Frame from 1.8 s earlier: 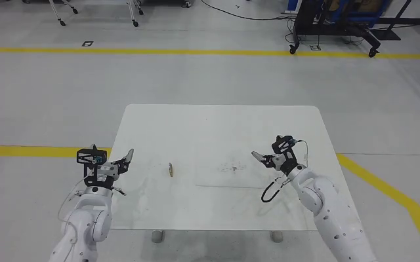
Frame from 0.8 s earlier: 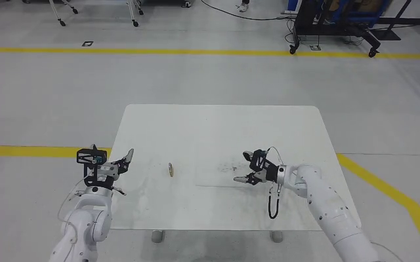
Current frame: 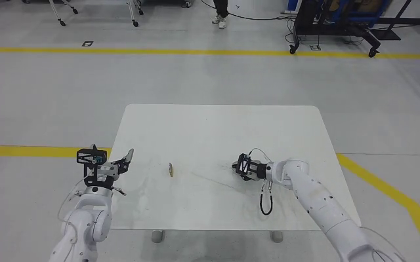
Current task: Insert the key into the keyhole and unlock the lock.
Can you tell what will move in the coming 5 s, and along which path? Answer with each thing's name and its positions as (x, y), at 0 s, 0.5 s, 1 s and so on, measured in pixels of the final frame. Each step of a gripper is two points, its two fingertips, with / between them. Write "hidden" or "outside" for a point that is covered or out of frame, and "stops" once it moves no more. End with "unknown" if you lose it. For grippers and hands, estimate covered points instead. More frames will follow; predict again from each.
small metal key: (234, 168) (233, 167) (233, 166) (234, 166) (234, 166) (234, 166) (234, 166) (234, 166) (236, 154) (236, 142) (234, 135)
robot's left gripper: (96, 146)/(138, 151) (96, 146)/(138, 151) (96, 146)/(138, 151) (96, 146)/(138, 151) (176, 117)/(204, 147) (204, 131)/(221, 161) (201, 138)/(215, 167) (192, 115)/(216, 142) (178, 115)/(208, 133) (173, 120)/(198, 127) (185, 127)/(204, 131)
robot's right gripper: (233, 169)/(233, 168) (232, 171)/(232, 170) (232, 167)/(232, 167) (233, 168)/(233, 167) (233, 168)/(233, 167) (233, 168)/(233, 167) (233, 168)/(233, 167) (233, 168)/(233, 167) (233, 167)/(233, 166) (237, 134)/(237, 133) (236, 133)/(236, 133)

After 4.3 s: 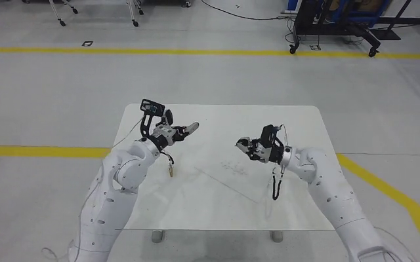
small metal key: (237, 145) (235, 138) (233, 131) (226, 135) (219, 140) (216, 140) (215, 140) (214, 140) (215, 143) (218, 148) (220, 154)
robot's left gripper: (172, 114)/(201, 127) (175, 120)/(199, 128) (198, 134)/(199, 122) (210, 139)/(218, 139) (213, 141)/(218, 141) (215, 140)/(215, 140) (214, 140)/(216, 140) (216, 141)/(216, 141) (215, 139)/(215, 139) (213, 136)/(213, 136) (218, 154)/(218, 154)
robot's right gripper: (236, 144)/(236, 144) (237, 133)/(237, 133) (234, 126)/(234, 126) (227, 132)/(227, 132) (218, 136)/(218, 136) (216, 138)/(216, 138) (215, 139)/(215, 139) (214, 140)/(214, 140) (226, 136)/(216, 141) (225, 141)/(217, 145) (228, 153)/(224, 151)

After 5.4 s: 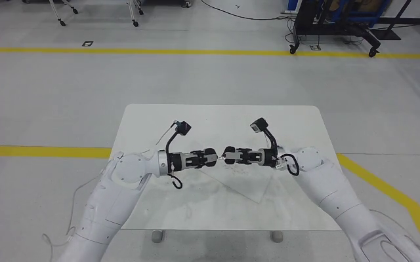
small metal key: (221, 157) (221, 159) (223, 155) (225, 152) (226, 149) (226, 149) (226, 149) (226, 149) (225, 143) (224, 138) (221, 133)
brass padlock: (171, 170) (171, 170) (171, 170) (171, 170) (171, 170) hidden (171, 170) (175, 170) (185, 160) (196, 150) (204, 145)
robot's left gripper: (219, 157)/(219, 157) (220, 158)/(220, 158) (217, 153)/(221, 155) (201, 147)/(215, 154) (147, 171)/(181, 183) (155, 167)/(180, 171) (163, 168)/(179, 170) (173, 169)/(174, 169) (181, 159)/(182, 159) (194, 140)/(194, 140) (205, 146)/(205, 146)
robot's right gripper: (225, 155)/(223, 155) (221, 160)/(221, 160) (224, 156)/(224, 156) (228, 150)/(228, 150) (228, 150)/(228, 150) (228, 150)/(228, 150) (228, 150)/(228, 150) (228, 150)/(228, 150) (228, 150)/(228, 150) (228, 150)/(228, 150) (220, 129)/(220, 129)

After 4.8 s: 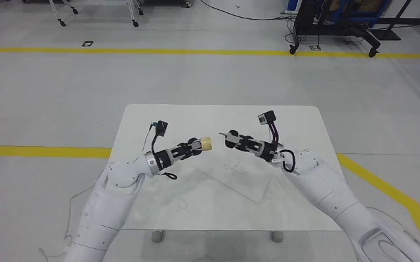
small metal key: (224, 134) (216, 131) (210, 133) (213, 134) (222, 130) (226, 133) (227, 134) stops
brass padlock: (203, 144) (206, 147) (205, 149) (202, 144) (210, 133) (213, 128) (217, 127) (220, 126) (220, 126) stops
robot's left gripper: (203, 143)/(203, 143) (209, 151)/(209, 151) (207, 145)/(207, 145) (206, 142)/(206, 141) (216, 126)/(216, 126) (218, 123)/(218, 123) (223, 123)/(223, 122) (221, 119)/(221, 118) (222, 121)/(222, 121) (224, 124)/(224, 123) (225, 125)/(225, 125)
robot's right gripper: (225, 136)/(225, 136) (216, 125)/(216, 125) (207, 140)/(207, 140) (209, 140)/(209, 140) (228, 132)/(228, 132) (228, 135)/(228, 136) (227, 139)/(227, 139) (227, 136)/(227, 137) (231, 132)/(231, 132) stops

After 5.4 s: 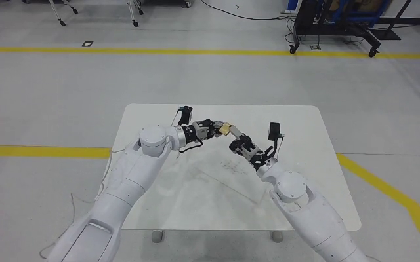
brass padlock: (223, 128) (222, 125) (226, 129) (226, 130) (226, 131) (225, 128) (223, 125) (221, 122) (220, 120) stops
robot's left gripper: (224, 124)/(225, 124) (224, 122)/(224, 121) (227, 125)/(227, 125) (227, 126)/(227, 126) (228, 127)/(228, 127) (228, 126)/(228, 126) (220, 114)/(220, 114) (223, 115)/(223, 115) (223, 113)/(223, 113) (226, 114)/(226, 114) (227, 114)/(227, 114)
robot's right gripper: (231, 126)/(234, 143) (238, 128)/(234, 148) (235, 138)/(235, 139) (237, 132)/(238, 138) (236, 133)/(236, 134) (236, 131)/(236, 132) (241, 122)/(237, 145) (242, 120)/(228, 140) (229, 127)/(221, 136) (225, 128)/(220, 133) (225, 128)/(224, 128)

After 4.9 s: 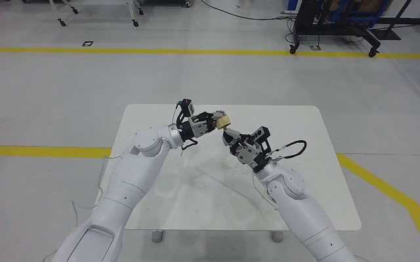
small metal key: (225, 128) (234, 124) (236, 122) (234, 125) (231, 140) (229, 154) (235, 163) (241, 166) stops
brass padlock: (222, 119) (227, 116) (229, 115) (228, 117) (228, 130) (228, 144) (230, 156) (238, 158) stops
robot's left gripper: (226, 114)/(226, 114) (227, 112)/(227, 112) (227, 113)/(227, 113) (226, 113)/(226, 113) (226, 112)/(226, 112) (233, 137)/(233, 137) (230, 153)/(231, 153) (226, 156)/(238, 136) (209, 121)/(212, 100) (197, 118)/(199, 98) (195, 118)/(199, 98)
robot's right gripper: (224, 129)/(224, 129) (234, 124)/(234, 124) (237, 122)/(237, 122) (235, 123)/(232, 126) (255, 116)/(227, 138) (308, 104)/(268, 130) (307, 104)/(268, 130) (307, 104)/(268, 130) (307, 104)/(268, 130) (307, 104)/(268, 130) (316, 99)/(277, 121)

